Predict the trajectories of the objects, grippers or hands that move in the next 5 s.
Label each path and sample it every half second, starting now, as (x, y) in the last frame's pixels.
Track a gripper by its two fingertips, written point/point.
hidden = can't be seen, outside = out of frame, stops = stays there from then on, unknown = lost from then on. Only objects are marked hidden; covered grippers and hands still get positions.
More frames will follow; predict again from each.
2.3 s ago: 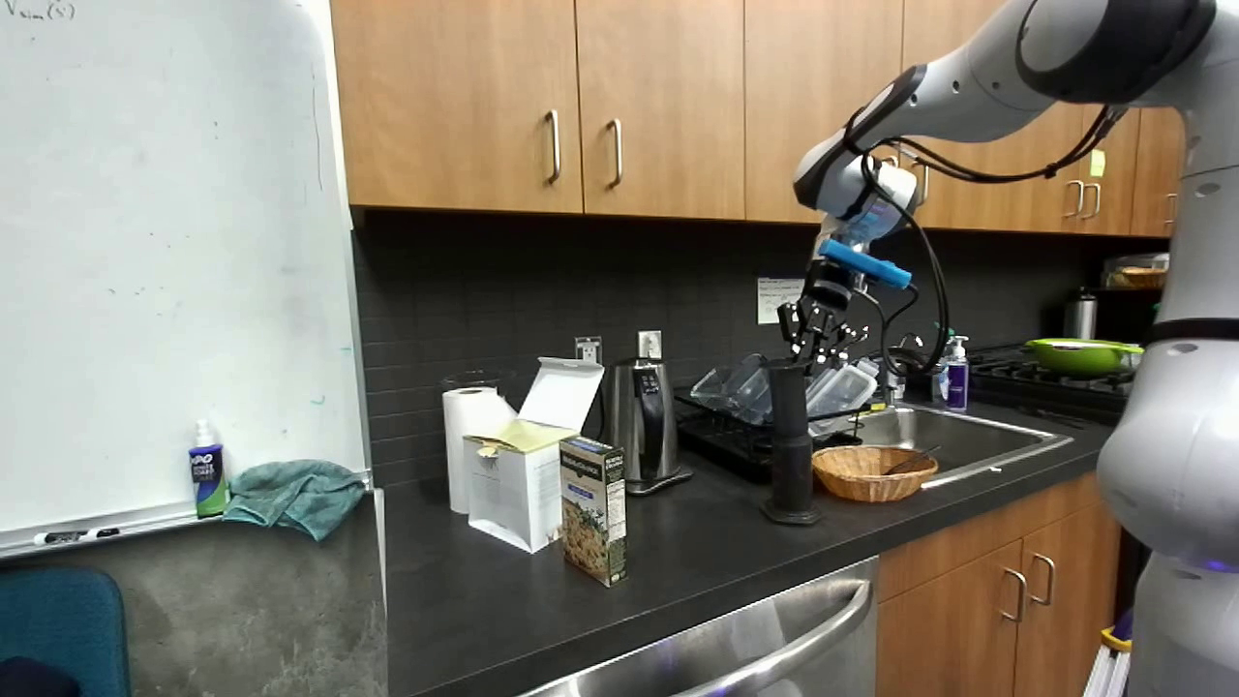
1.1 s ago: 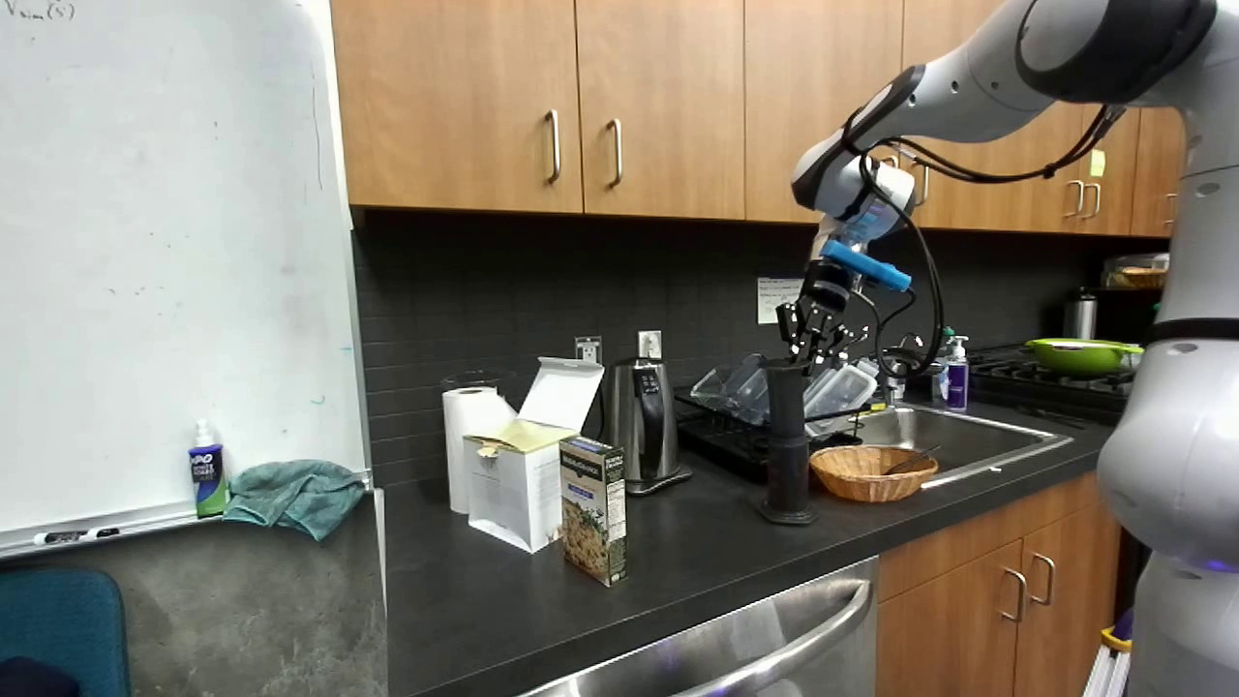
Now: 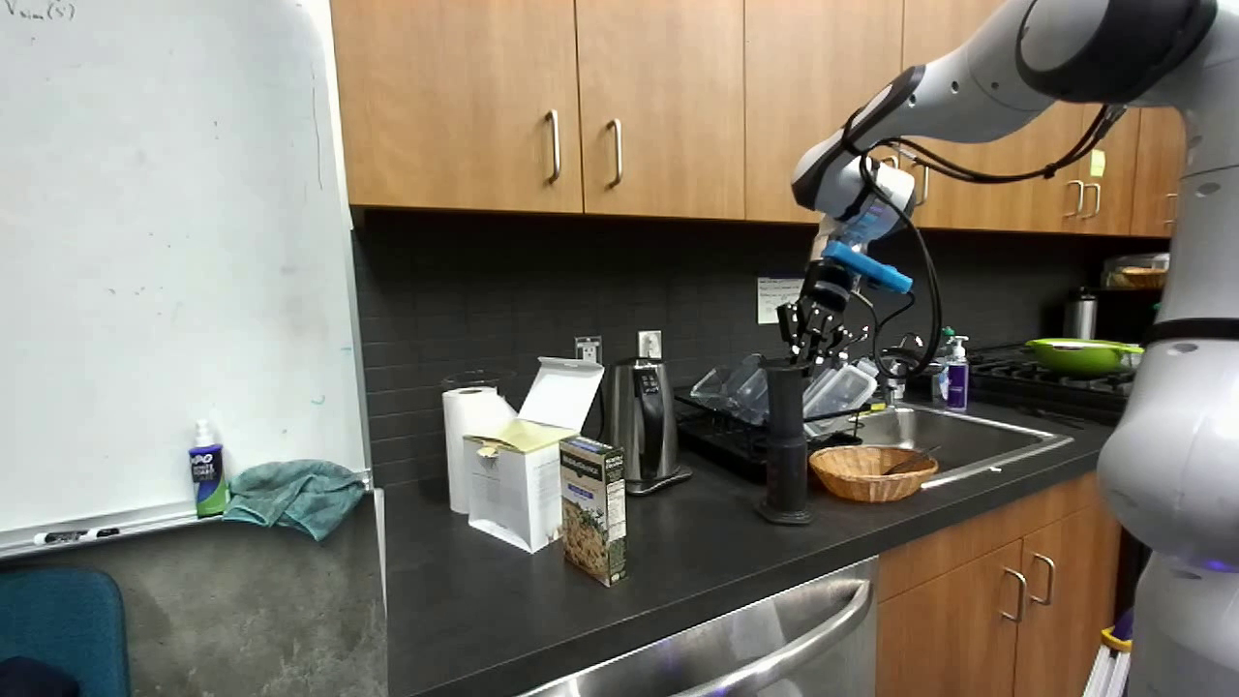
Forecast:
gripper: (804, 377)/(794, 372) (805, 377)/(795, 372) (805, 377)/(795, 372) (804, 377)/(795, 373) (804, 377)/(795, 373) (804, 377)/(795, 373) (803, 377)/(794, 373) (803, 377)/(793, 373) (811, 397)/(784, 385) stops

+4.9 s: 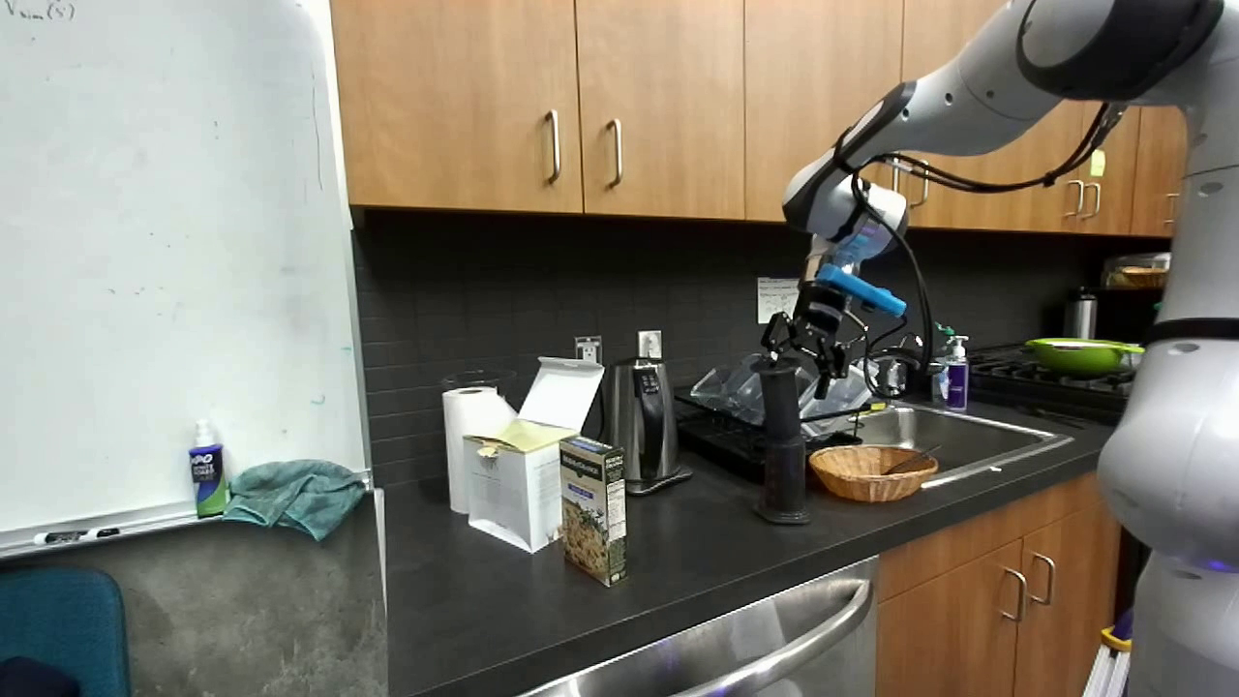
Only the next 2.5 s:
gripper: (817, 398)/(773, 379) (816, 388)/(773, 367) (815, 377)/(772, 357) (814, 367)/(772, 347) (819, 354)/(777, 336) (819, 336)/(777, 319)

